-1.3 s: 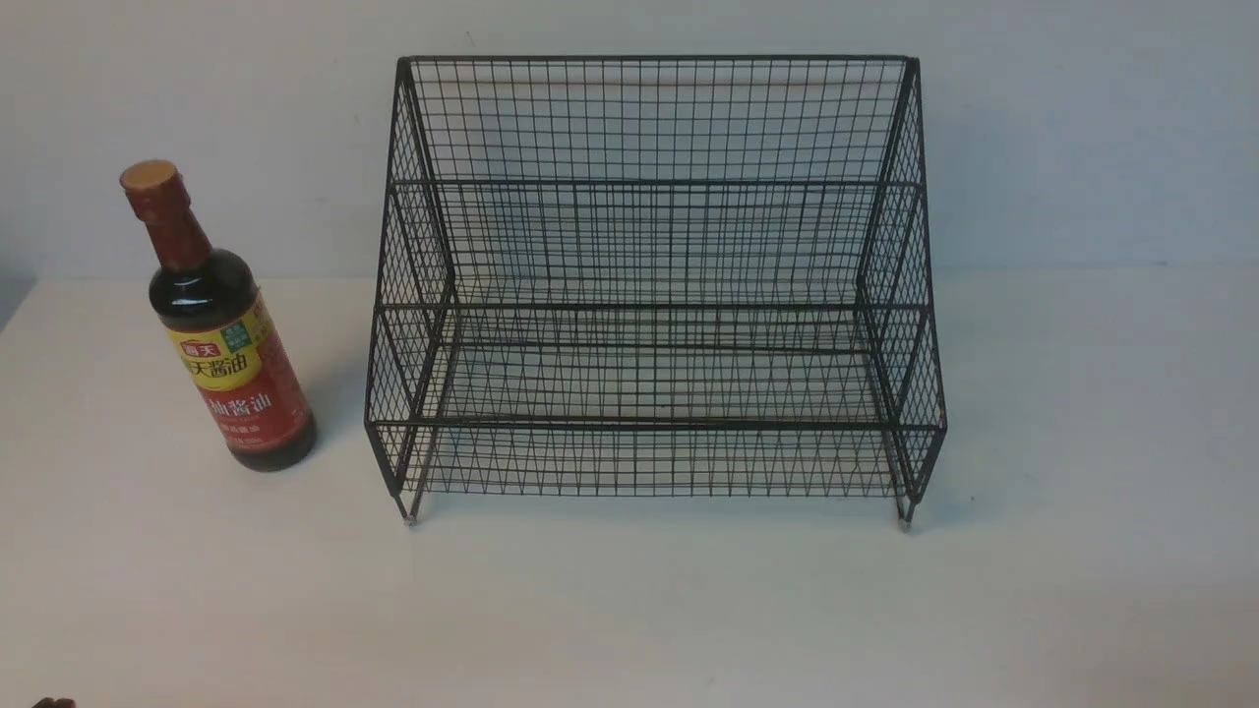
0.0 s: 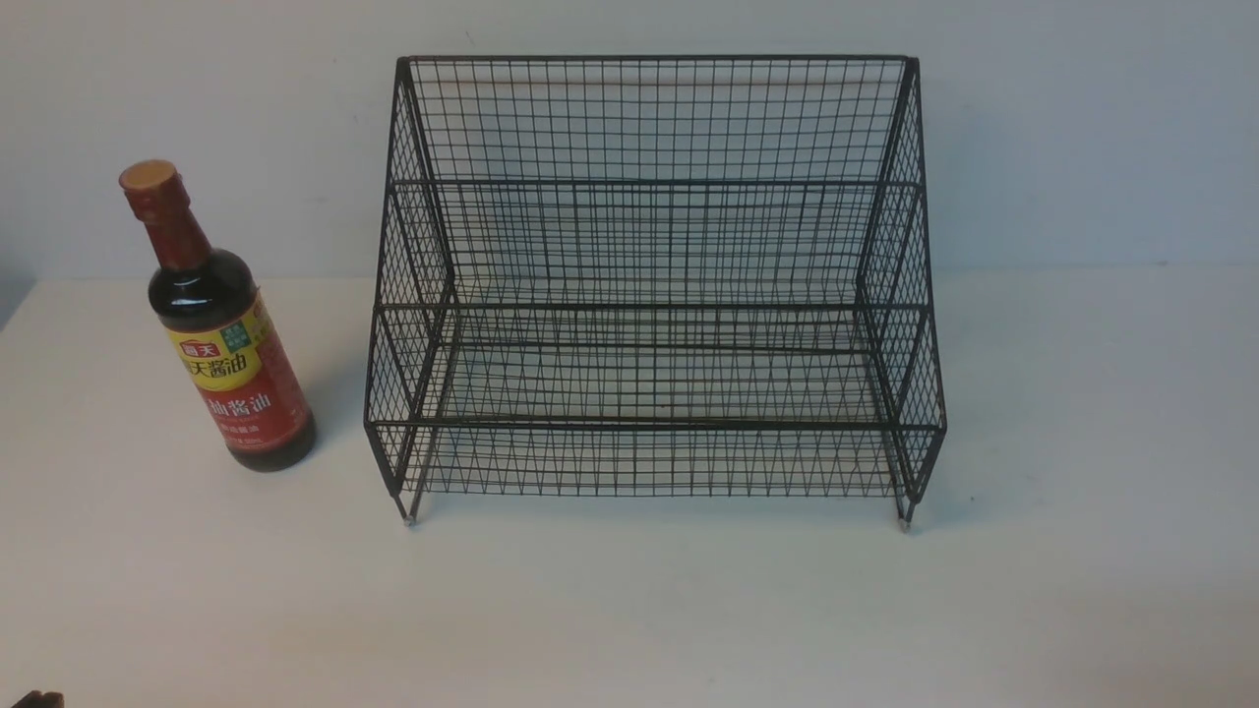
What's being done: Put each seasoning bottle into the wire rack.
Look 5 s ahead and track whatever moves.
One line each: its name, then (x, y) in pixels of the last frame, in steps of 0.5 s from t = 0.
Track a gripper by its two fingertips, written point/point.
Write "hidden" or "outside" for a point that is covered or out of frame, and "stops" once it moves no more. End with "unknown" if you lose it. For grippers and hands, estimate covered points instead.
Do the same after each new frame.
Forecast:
soy sauce bottle: (222, 334) (222, 334) (222, 334) (222, 334) (222, 334) (222, 334) (213, 344) (199, 304) (247, 98) (468, 142) (495, 203)
robot's left gripper: outside outside outside (106, 224)/(111, 223) (123, 250)/(197, 241) (121, 204)/(216, 194) (158, 201)/(214, 196) (156, 184)/(205, 185) outside outside (484, 21)/(529, 23)

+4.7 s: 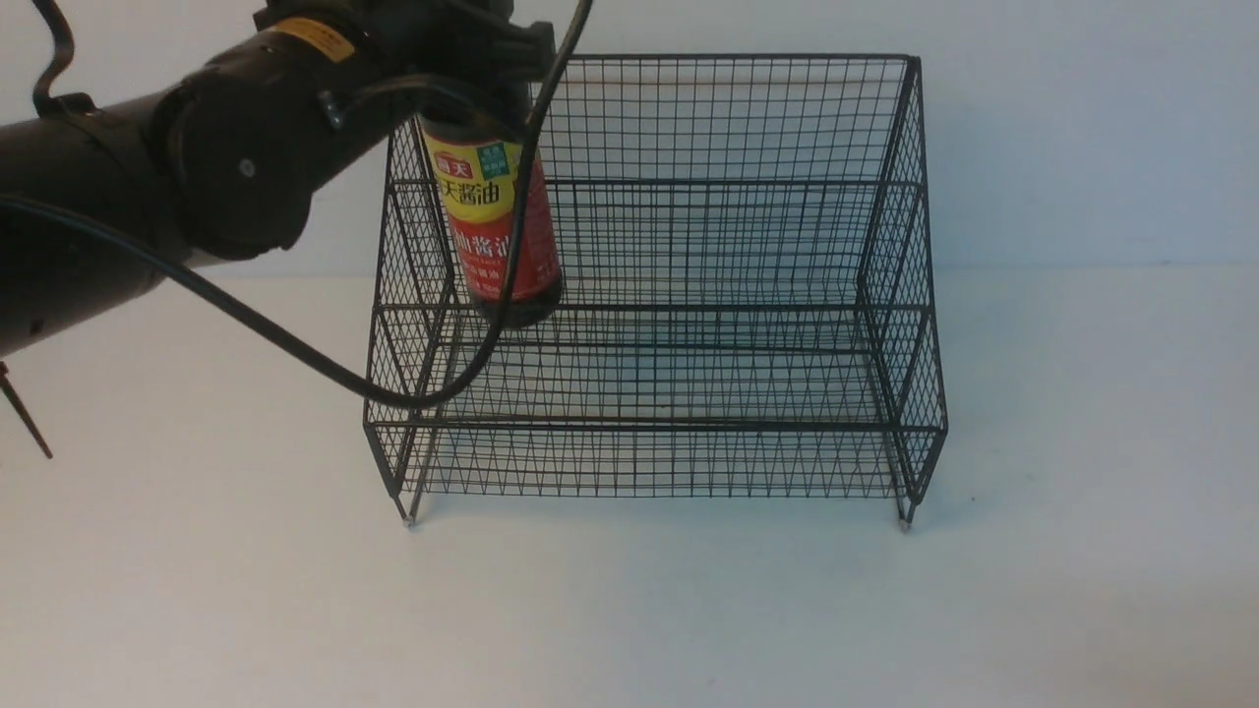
soy sauce bottle: (480, 171) (506, 224) (521, 262) stops
robot's left gripper: outside (506, 79)/(550, 85) (527, 135)/(567, 141) (490, 71)/(580, 85) outside outside outside (19, 690)/(21, 690) outside stops

